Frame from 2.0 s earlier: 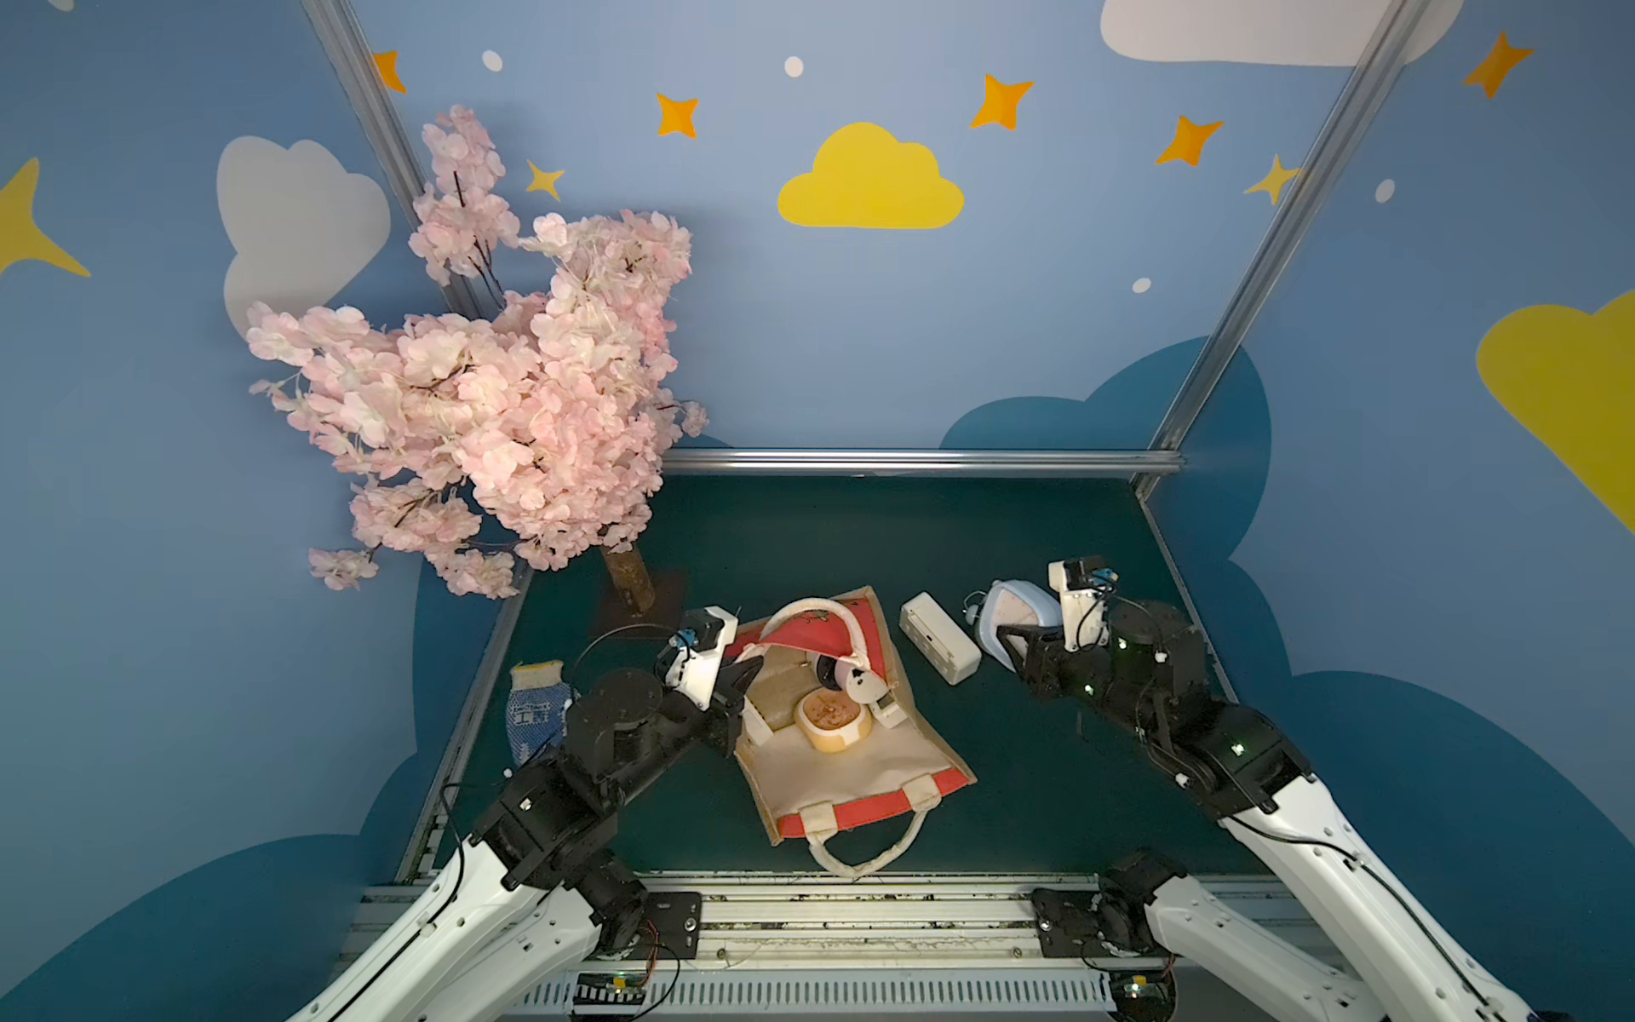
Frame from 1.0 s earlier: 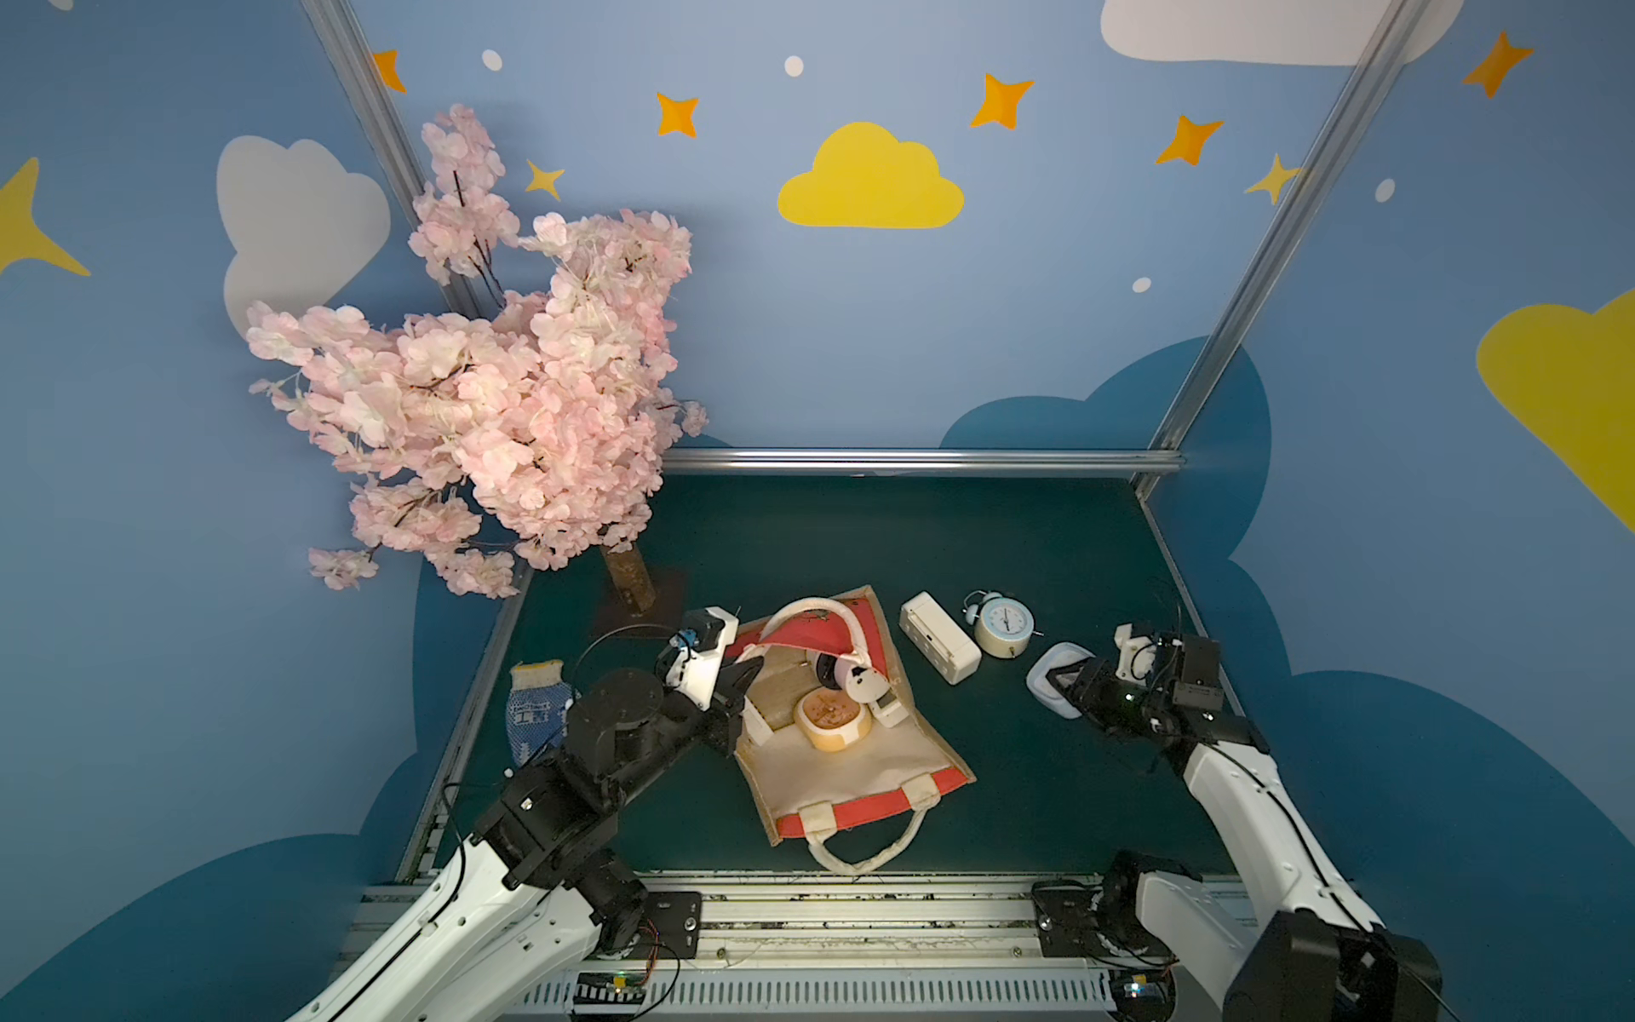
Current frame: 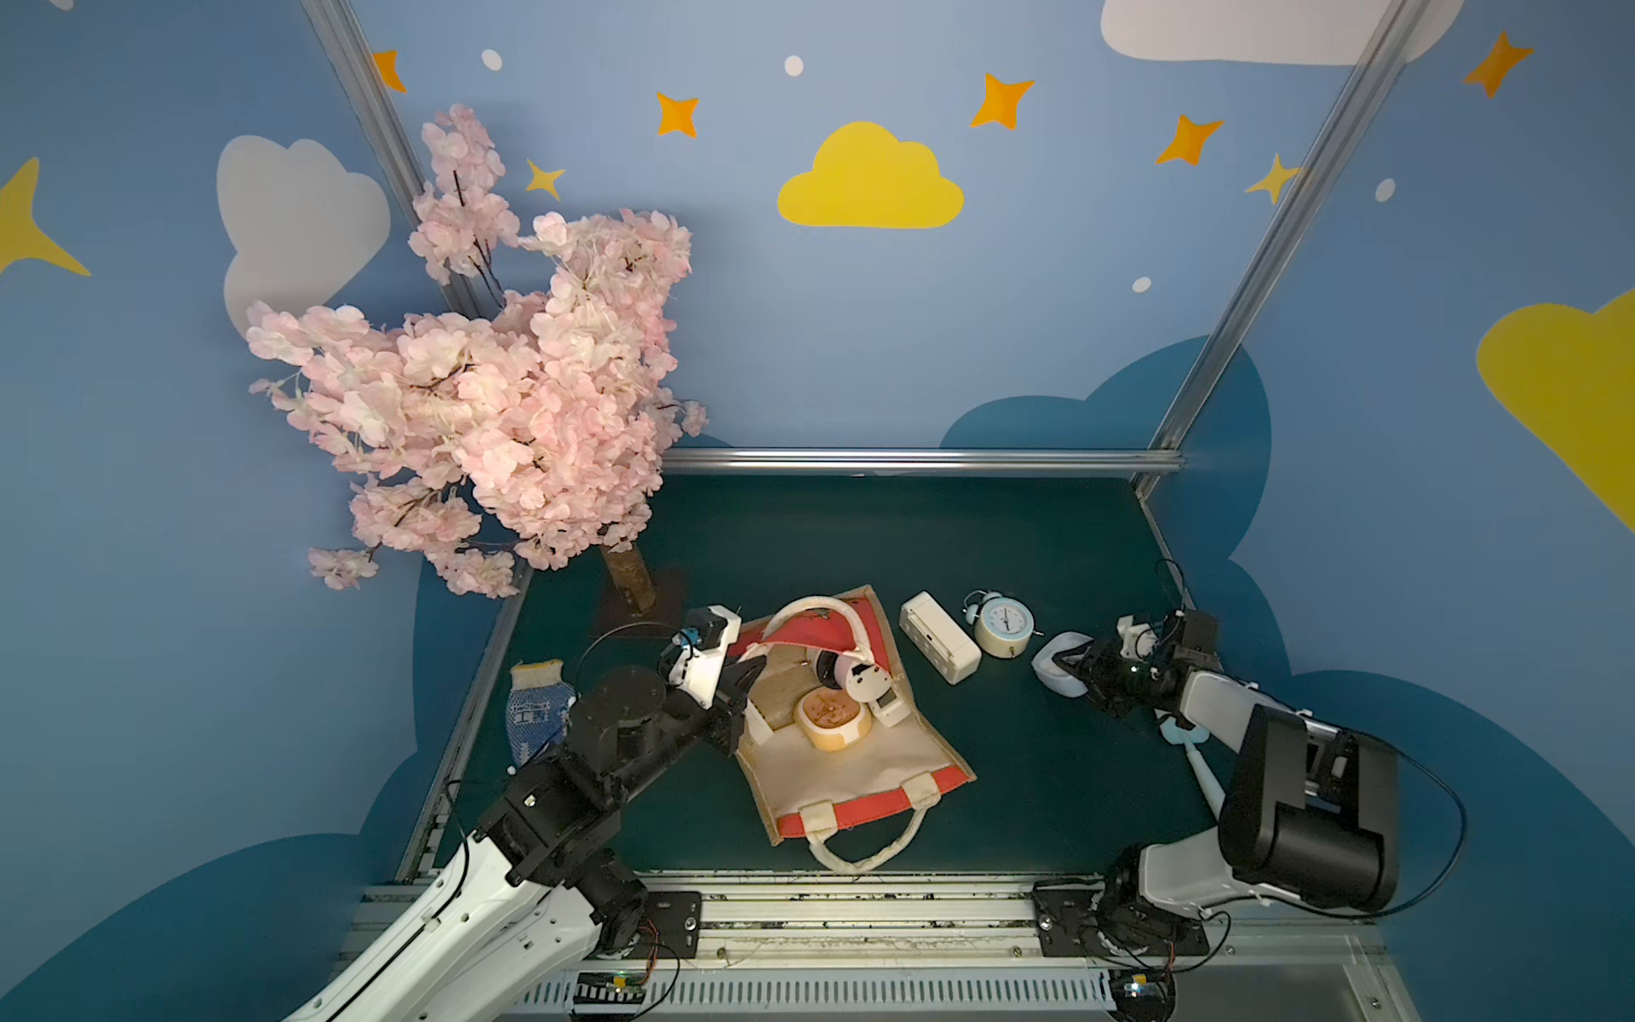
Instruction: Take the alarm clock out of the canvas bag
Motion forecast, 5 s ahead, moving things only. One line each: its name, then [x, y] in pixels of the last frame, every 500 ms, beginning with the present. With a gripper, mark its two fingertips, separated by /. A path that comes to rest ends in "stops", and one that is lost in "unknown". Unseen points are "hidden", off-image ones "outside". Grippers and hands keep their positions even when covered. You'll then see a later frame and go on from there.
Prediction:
robot's left gripper: [759, 659]/[761, 660] [759, 658]/[762, 660] [759, 658]/[762, 660] [760, 663]/[762, 665] [771, 670]/[773, 671] [775, 666]/[777, 667] [776, 668]/[778, 670] [778, 668]/[780, 670] [788, 673]/[790, 675] stops
robot's right gripper: [1058, 658]/[1070, 674] [1062, 657]/[1090, 688] [1075, 665]/[1107, 698] [1048, 638]/[1086, 650] [987, 700]/[1017, 677] [913, 789]/[936, 742] [849, 777]/[874, 728] [829, 722]/[859, 684] [839, 691]/[882, 664] [833, 676]/[877, 657] [857, 679]/[892, 664]

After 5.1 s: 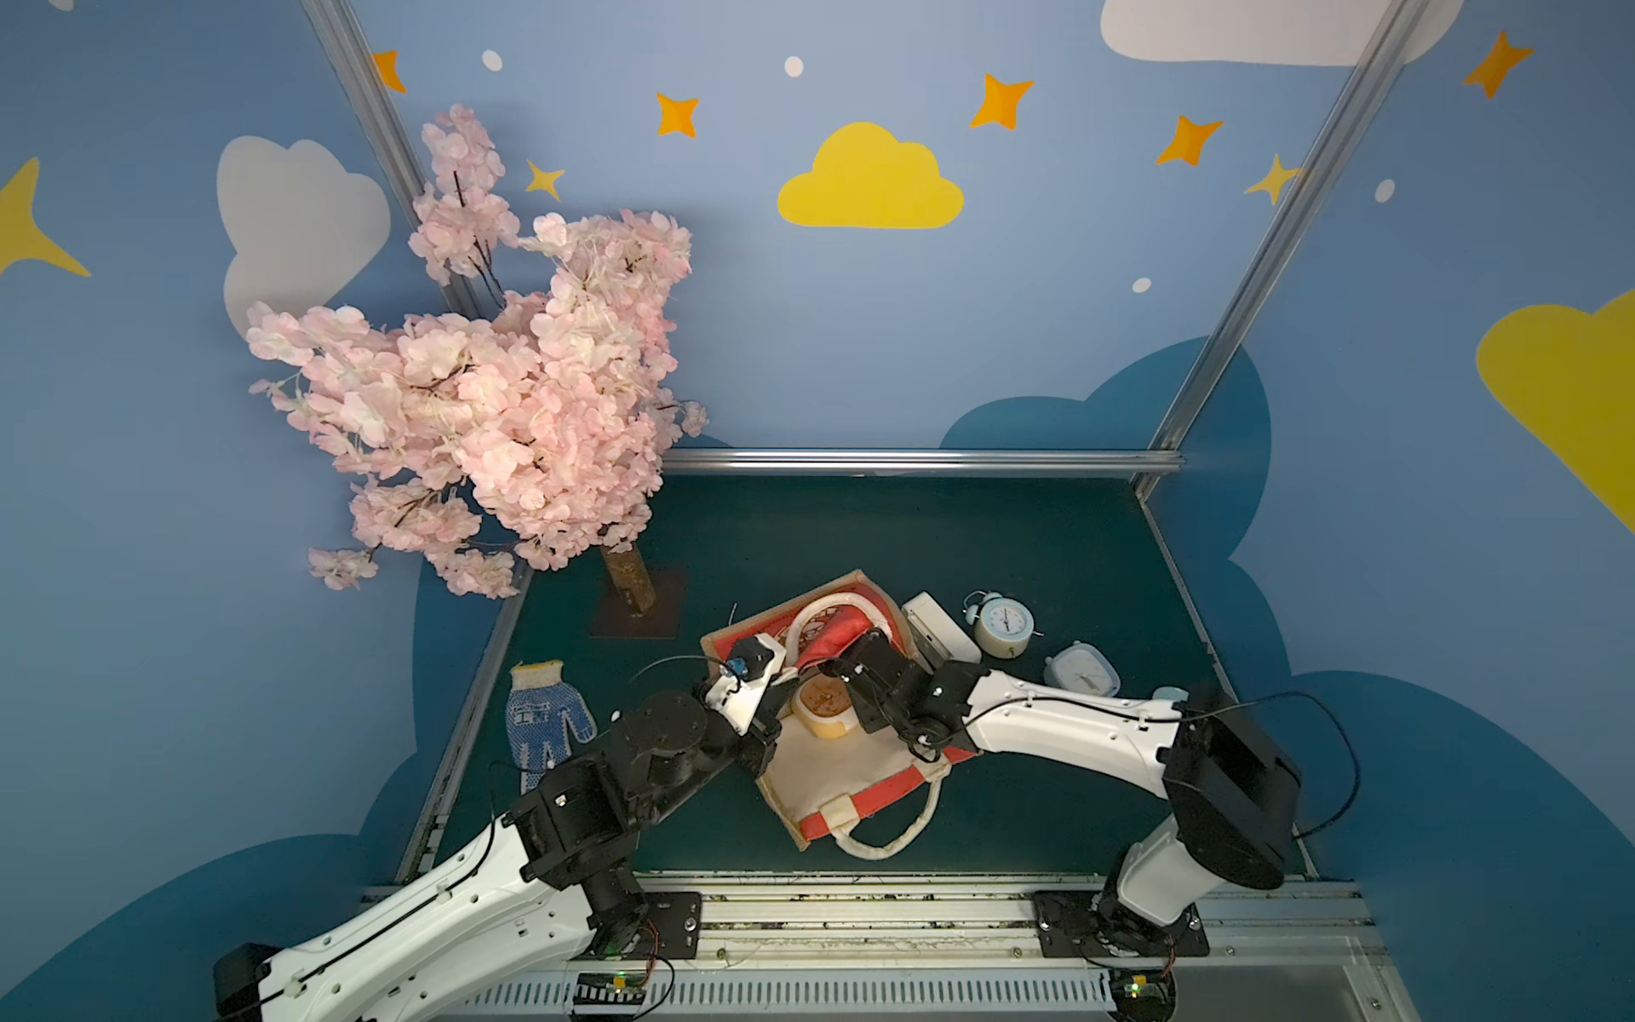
red and tan canvas bag: [841, 710] [833, 708] [823, 700] [812, 685] [822, 698] [825, 697] [809, 683] [800, 676] [801, 683] stops
orange round clock: [825, 705] [820, 705] [812, 700] [806, 692] [811, 704] [812, 709] [800, 703] stops
robot's right gripper: [863, 682]/[899, 668] [837, 674]/[885, 656] [820, 657]/[871, 645] [832, 642]/[859, 635] [862, 654]/[888, 647] [851, 660]/[897, 645] [819, 639]/[865, 622] [826, 625]/[847, 615] [822, 630]/[839, 619] [836, 650]/[853, 636] [867, 669]/[885, 653]

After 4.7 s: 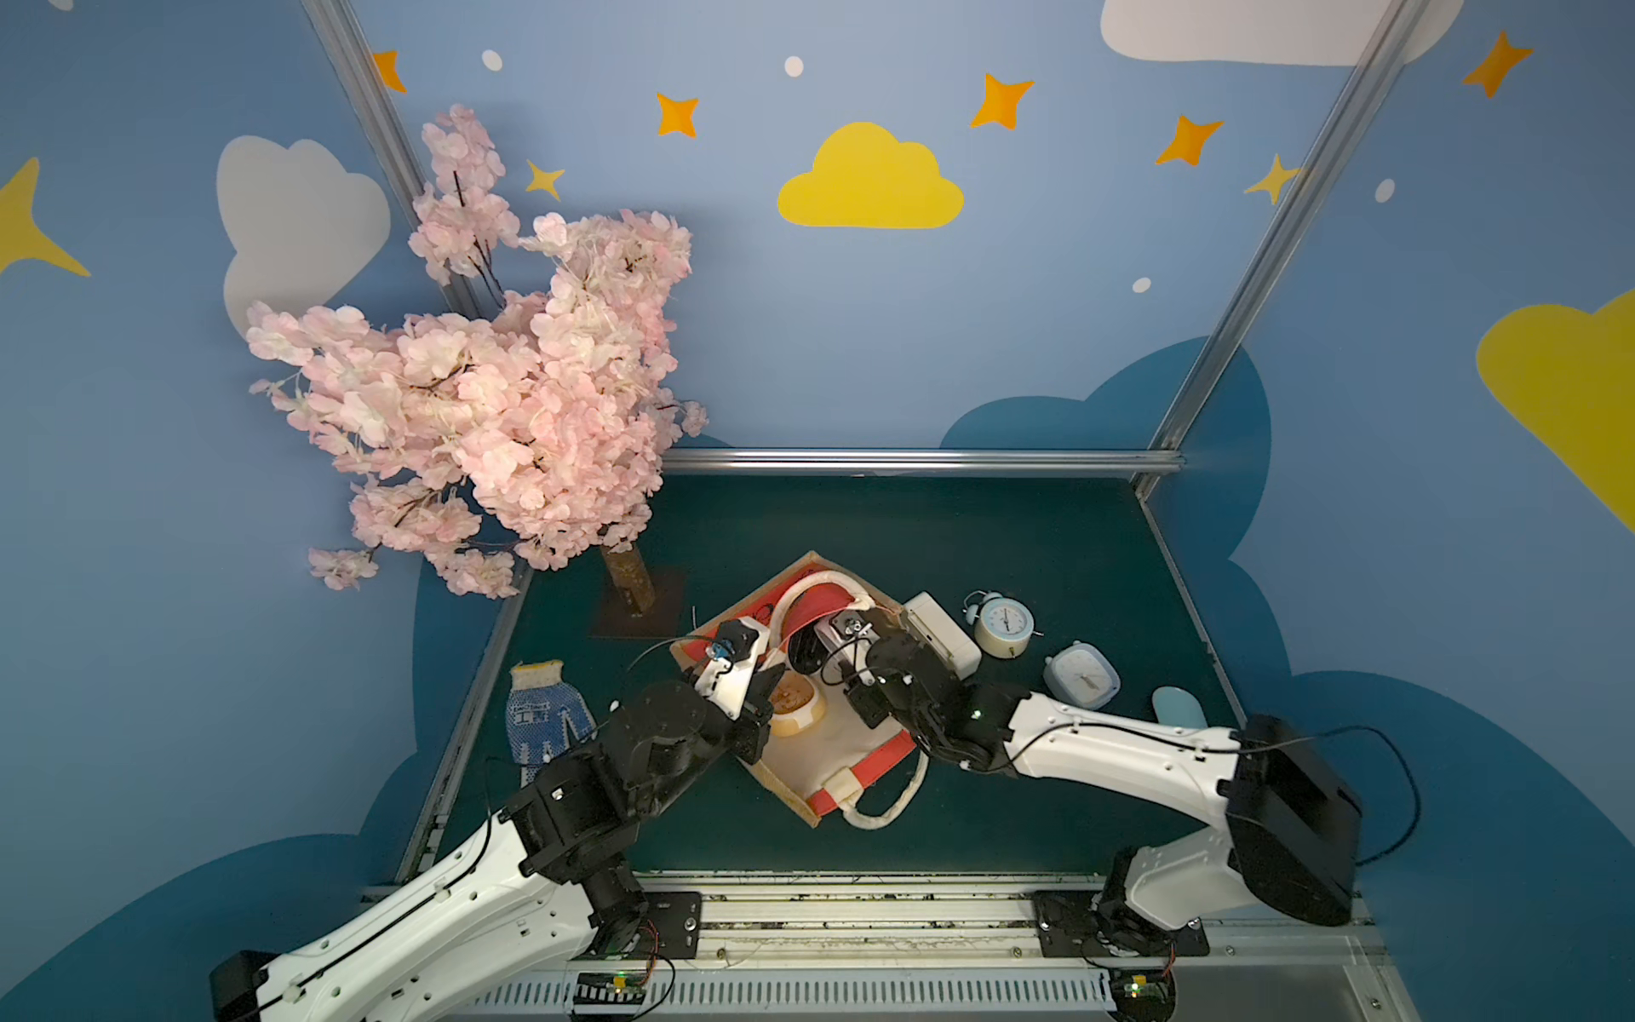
pink round alarm clock: [846, 634] [920, 638] [1024, 664] [1022, 670] [1019, 675] stops
robot's right gripper: [845, 661]/[863, 646] [907, 666]/[926, 651] [1002, 685]/[1018, 687] [1006, 700]/[1018, 710] [994, 699]/[1006, 710] [991, 695]/[1011, 714] [1003, 694]/[1028, 717] [995, 677]/[1023, 673] [874, 725]/[902, 696] [855, 708]/[884, 683] [865, 703]/[898, 679]

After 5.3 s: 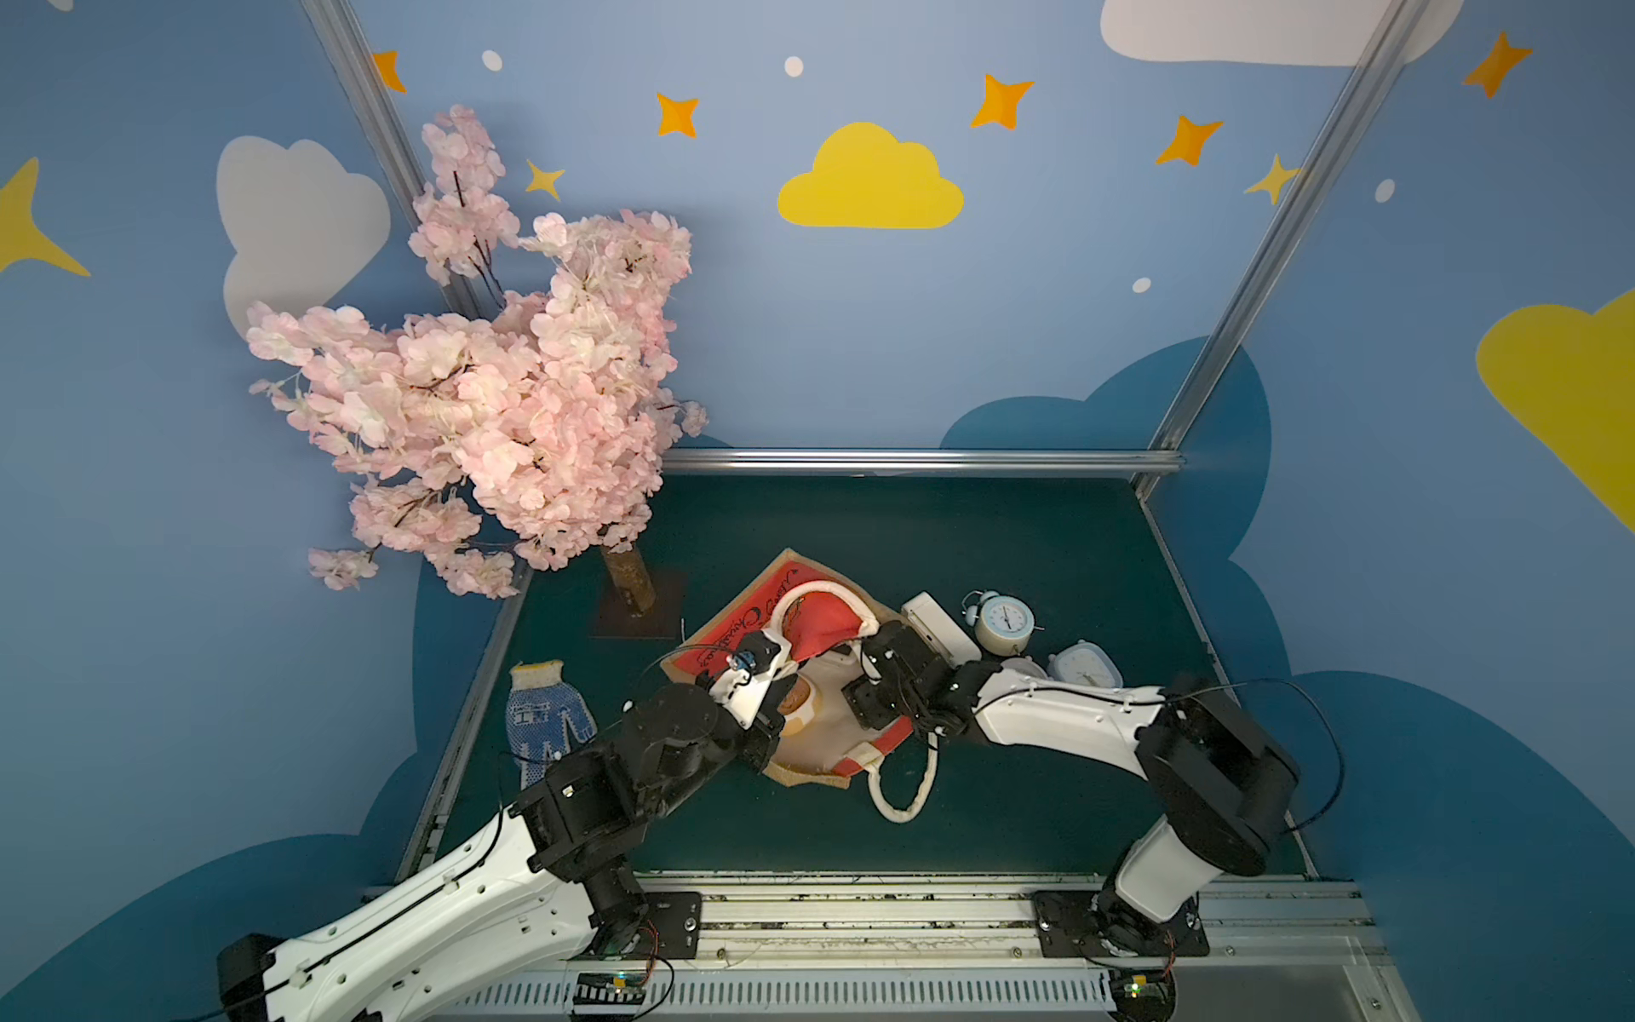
red and tan canvas bag: [797, 672] [779, 675] [782, 680] [782, 684] [774, 679] [770, 676] [765, 672] [760, 669] [759, 667] [764, 670] [784, 680]
robot's right gripper: [847, 689]/[883, 664] [834, 735]/[862, 707] [838, 747]/[872, 714] [824, 723]/[858, 692] [807, 704]/[842, 676] [800, 700]/[842, 676] [803, 687]/[832, 680] [805, 693]/[845, 682] [803, 699]/[843, 692] [819, 702]/[835, 698] [830, 718]/[846, 713]

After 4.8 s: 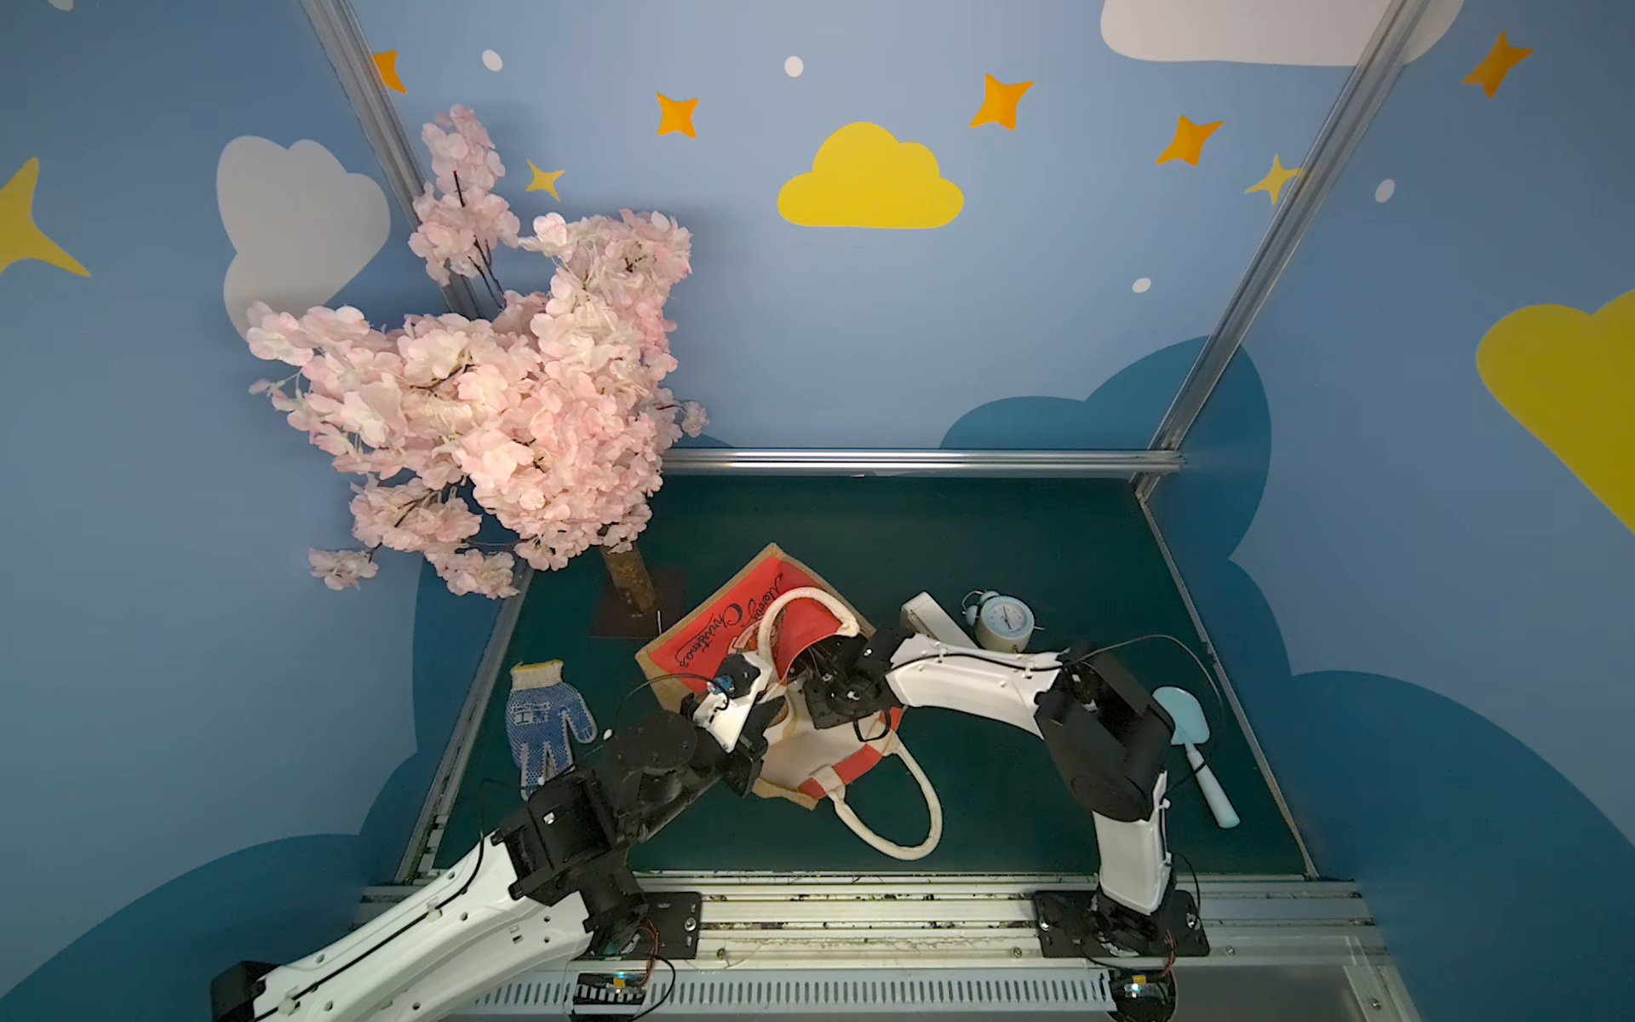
red and tan canvas bag: [769, 675] [802, 687] stops
small white digital clock: hidden hidden [823, 690] [836, 693] [874, 683] [924, 665] [946, 674] [954, 708] [945, 716] stops
robot's right gripper: [822, 707]/[838, 702] [829, 724]/[845, 717] [817, 739]/[832, 732] [833, 753]/[848, 744] [854, 716]/[871, 708] [909, 692]/[927, 687] [935, 682]/[953, 678] [939, 740]/[954, 739] [929, 754]/[943, 753] [919, 738]/[942, 737] [935, 723]/[967, 722]

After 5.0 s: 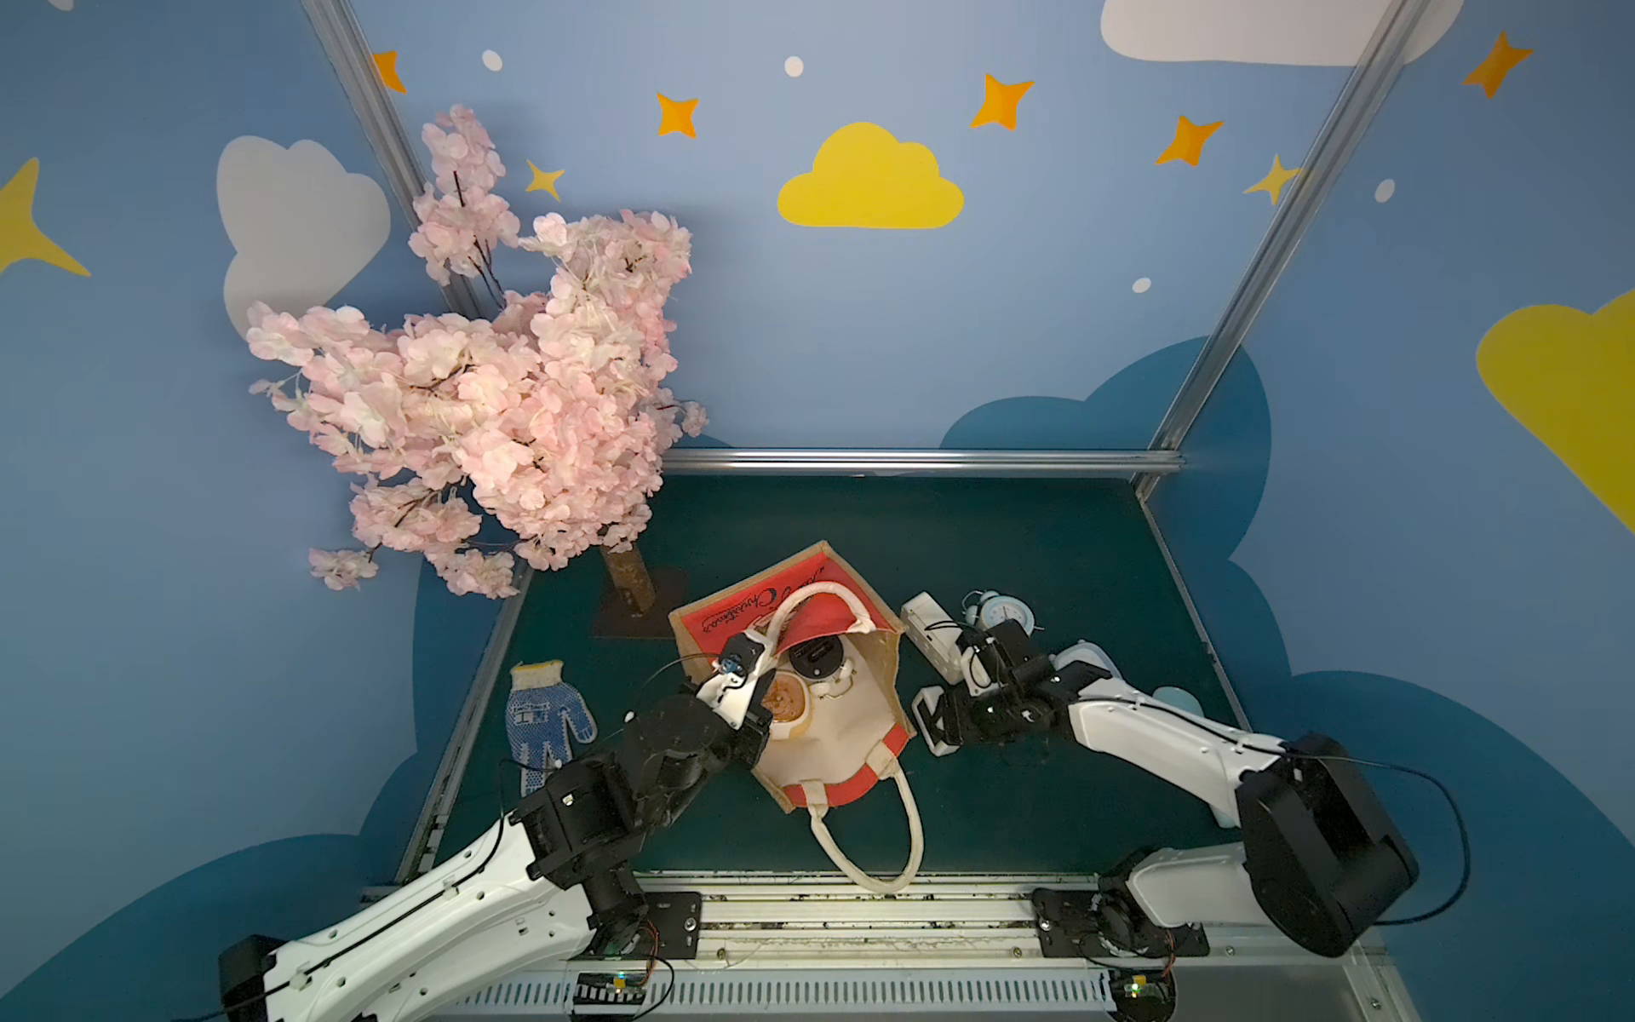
robot's right gripper: [933, 724]/[965, 723] [943, 727]/[971, 727] [947, 725]/[977, 725] [951, 721]/[982, 722] [952, 701]/[988, 699] [914, 761]/[944, 738] [819, 775]/[847, 740] [777, 746]/[805, 710] [807, 729]/[829, 697] [836, 716]/[851, 687] [828, 688]/[832, 671]

